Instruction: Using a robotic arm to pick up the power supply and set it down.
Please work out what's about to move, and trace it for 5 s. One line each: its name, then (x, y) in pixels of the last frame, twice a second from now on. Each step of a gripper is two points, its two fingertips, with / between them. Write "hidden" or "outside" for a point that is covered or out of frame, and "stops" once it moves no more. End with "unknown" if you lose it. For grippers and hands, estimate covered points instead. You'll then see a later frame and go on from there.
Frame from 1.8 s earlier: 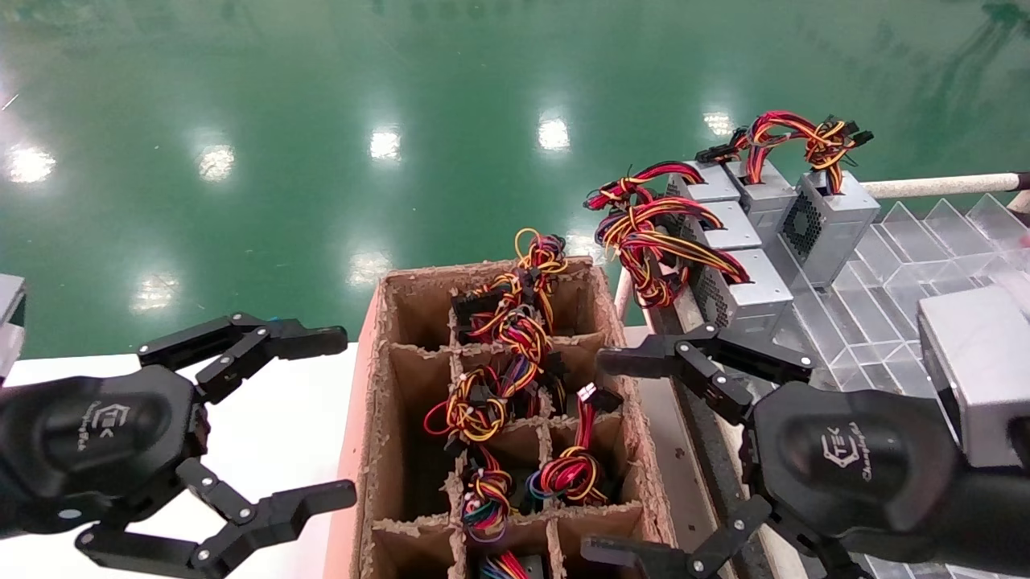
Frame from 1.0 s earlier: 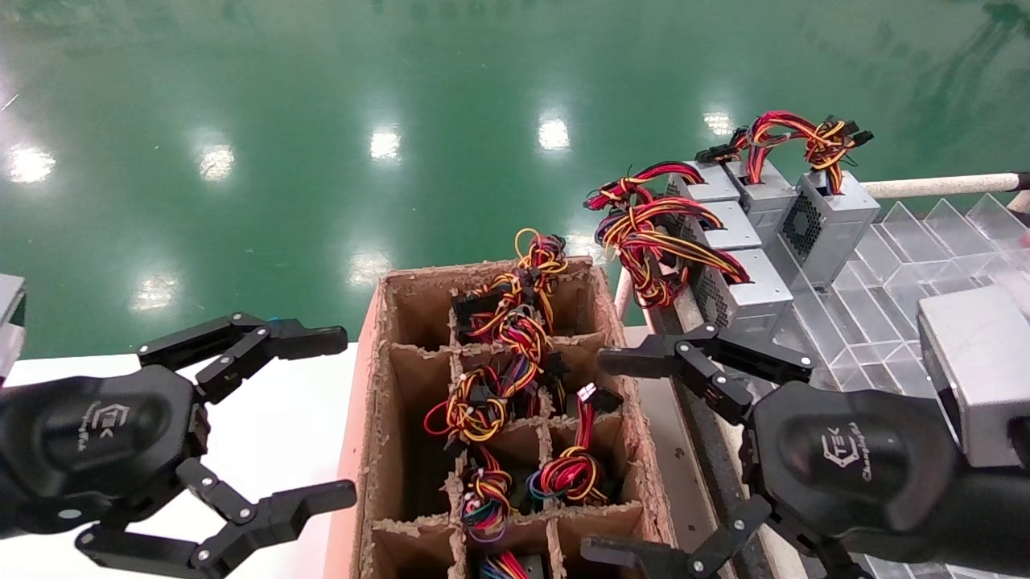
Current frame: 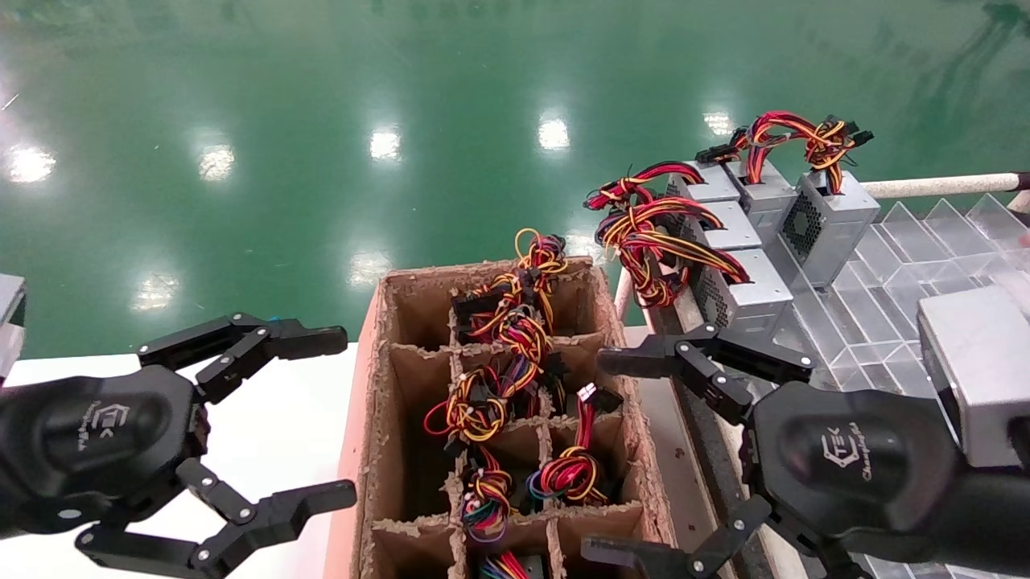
robot's left gripper: (349, 489)/(346, 339) (349, 489)/(346, 339) (352, 484)/(349, 341) (366, 460)/(362, 356) (377, 425)/(375, 382) (378, 408)/(378, 398) stops
robot's right gripper: (597, 565)/(599, 413) (597, 566)/(599, 413) outside/(565, 463) outside/(523, 528) outside/(523, 549) outside/(525, 565) outside outside outside/(486, 550) outside/(489, 517) outside/(489, 518)

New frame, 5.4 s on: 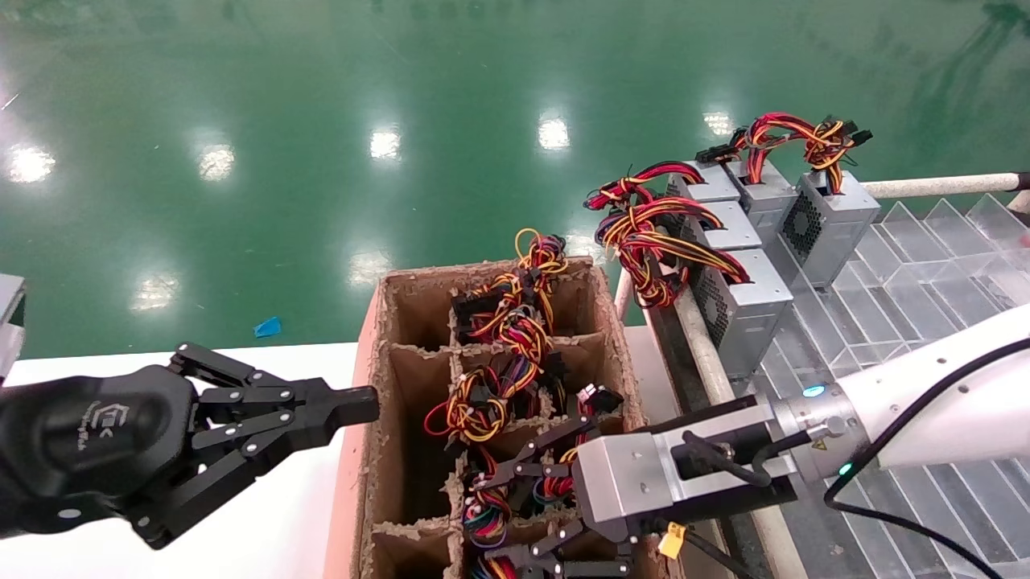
gray power supply with colored cables: (499, 503) (500, 500) (499, 491) (505, 434) (541, 296) (694, 143) (791, 132) (809, 196) (816, 219) (804, 232) (784, 246)
robot's right gripper: outside/(492, 524) (499, 549)/(494, 526) (486, 507)/(483, 495) (508, 402)/(505, 391) (580, 184)/(579, 172) outside (865, 36)/(868, 25) (876, 92)/(879, 83) (871, 123)/(873, 115) (827, 152)/(829, 145) (791, 165)/(792, 158)

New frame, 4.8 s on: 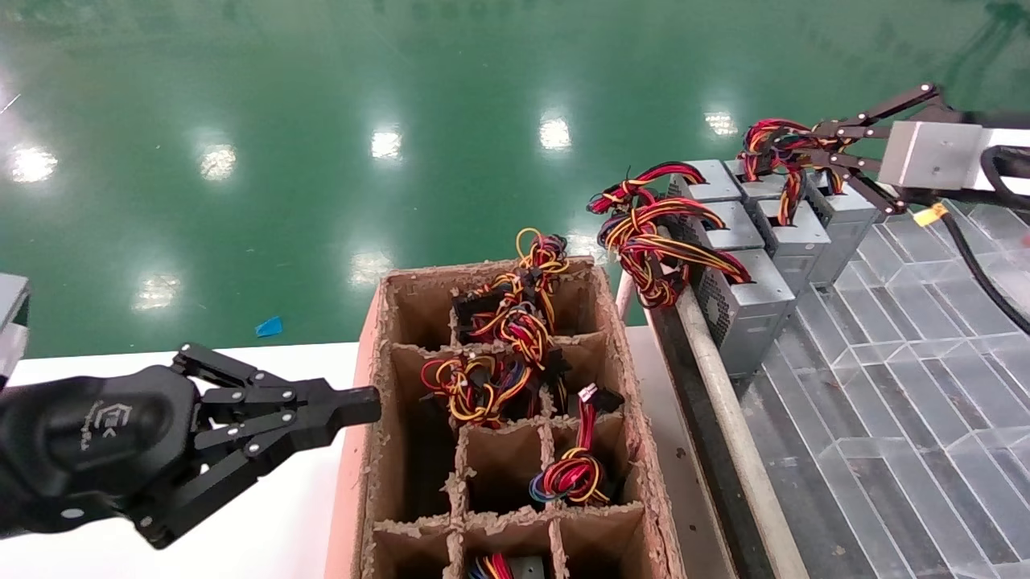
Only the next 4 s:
robot's left gripper: (378, 406)/(378, 399) (378, 406)/(378, 399) (378, 406)/(378, 399) (378, 406)/(378, 399) (378, 408)/(378, 397) (377, 427)/(374, 380) (365, 463)/(360, 354) (351, 485)/(348, 341) (349, 488)/(346, 339)
robot's right gripper: (796, 163)/(797, 156) (792, 174)/(793, 166) (804, 174)/(807, 150) (763, 202)/(772, 140) (697, 279)/(713, 191) (644, 363)/(661, 261) (607, 481)/(617, 355) outside/(597, 426) (598, 574)/(598, 418)

